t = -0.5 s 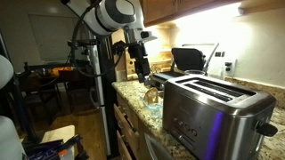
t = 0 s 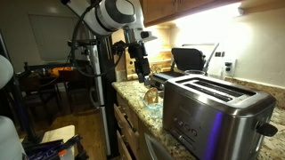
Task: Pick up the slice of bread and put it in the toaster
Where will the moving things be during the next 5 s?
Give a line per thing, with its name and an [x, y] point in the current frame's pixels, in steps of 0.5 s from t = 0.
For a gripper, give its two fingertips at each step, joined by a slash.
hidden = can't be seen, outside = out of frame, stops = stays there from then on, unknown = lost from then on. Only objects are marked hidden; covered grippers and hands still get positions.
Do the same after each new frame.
slice of bread: [151, 97] [151, 97] [151, 97] [151, 97] [151, 97] [151, 97] [152, 98] [152, 98] [156, 94] [163, 85] [170, 77]
gripper: [147, 84]/[142, 82] [147, 84]/[141, 82] [148, 85]/[141, 83] [151, 88]/[144, 85] [155, 89]/[147, 86] [160, 91]/[151, 87] [161, 93]/[154, 90] [159, 94]/[156, 93] [161, 91]/[160, 91] [169, 79]/[167, 78] [176, 69]/[175, 69]

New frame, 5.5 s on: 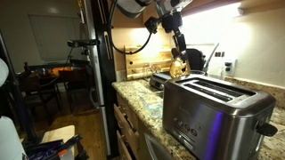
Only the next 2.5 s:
slice of bread: [180, 68] [188, 60] [195, 66] [201, 71] [206, 72] [207, 75]
gripper: [186, 60]/[185, 60] [194, 49]/[194, 49] [201, 56]/[201, 56] [207, 62]/[208, 62] [215, 63]/[216, 62] [214, 67]/[215, 66]

